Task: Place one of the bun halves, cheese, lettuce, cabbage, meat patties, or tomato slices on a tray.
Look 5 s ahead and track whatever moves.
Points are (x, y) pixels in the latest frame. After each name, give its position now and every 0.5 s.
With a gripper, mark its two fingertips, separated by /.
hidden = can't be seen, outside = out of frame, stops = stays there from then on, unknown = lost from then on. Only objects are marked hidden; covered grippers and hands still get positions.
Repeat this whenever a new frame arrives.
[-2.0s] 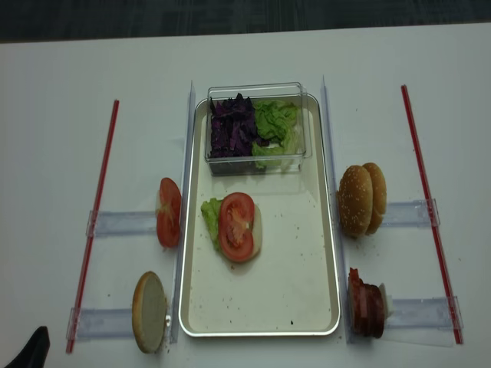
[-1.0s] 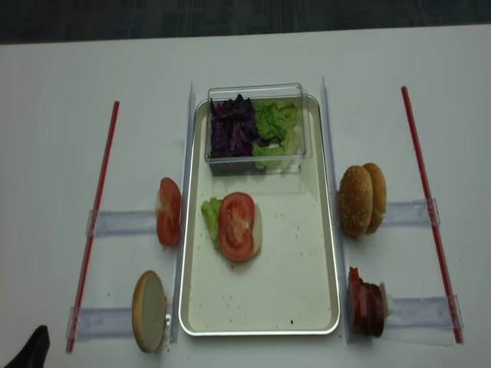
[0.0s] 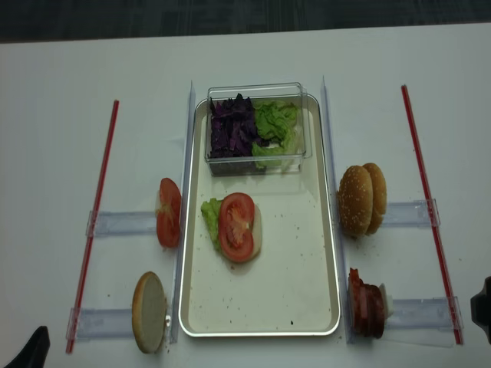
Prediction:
right gripper: outside outside outside outside outside (334, 280)/(397, 274) (327, 288)/(389, 286) (325, 298)/(385, 295) (326, 306)/(381, 302) (338, 304)/(371, 301) (350, 301)/(361, 301)

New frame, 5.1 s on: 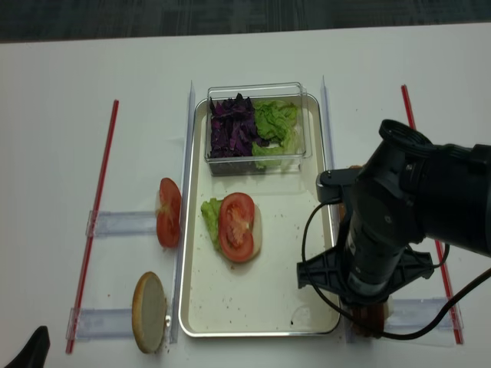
round meat slice: (355, 296) (355, 295) (357, 284) (362, 250) (382, 228) (401, 206) (379, 184) (336, 161) (285, 161) (258, 184) (254, 186)
right gripper: (352, 301)/(360, 301) (352, 299)/(360, 299) (354, 286)/(362, 286) (359, 249)/(368, 249) (378, 228)/(387, 229) (396, 204)/(406, 205) (374, 181)/(382, 185) (331, 157)/(337, 164) (281, 156)/(287, 163) (254, 180)/(260, 187) (249, 182)/(255, 189)

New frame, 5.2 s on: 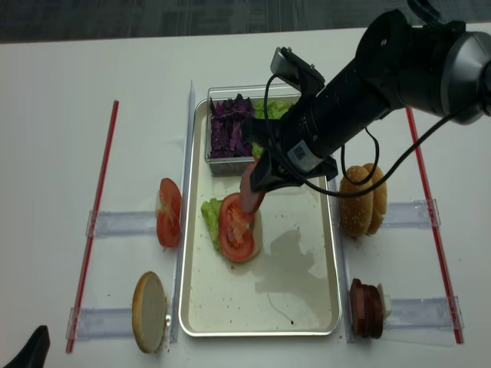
round meat slice: (252, 186) (244, 190) (235, 198) (232, 209) (232, 214) (233, 216) (235, 218) (237, 219) (242, 222) stops
right gripper: (248, 182)/(253, 189) (241, 185)/(246, 192) (231, 193)/(236, 200) (229, 202)/(233, 209) (229, 207)/(233, 214) (228, 209)/(235, 216) (229, 211)/(243, 218) (236, 210)/(254, 216) (246, 198)/(263, 206) (242, 170)/(260, 178) (238, 142)/(258, 150)

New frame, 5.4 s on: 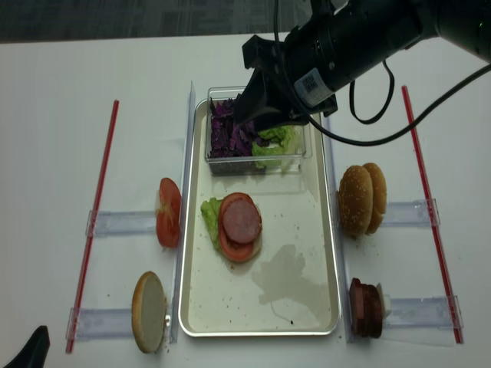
right gripper: (236, 122)/(256, 130) (291, 147)/(313, 147) (328, 155)/(375, 142) (339, 153)/(396, 138) (368, 145)/(426, 138) (402, 137)/(461, 137) (427, 168)/(482, 171) (443, 227)/(489, 228) outside outside outside

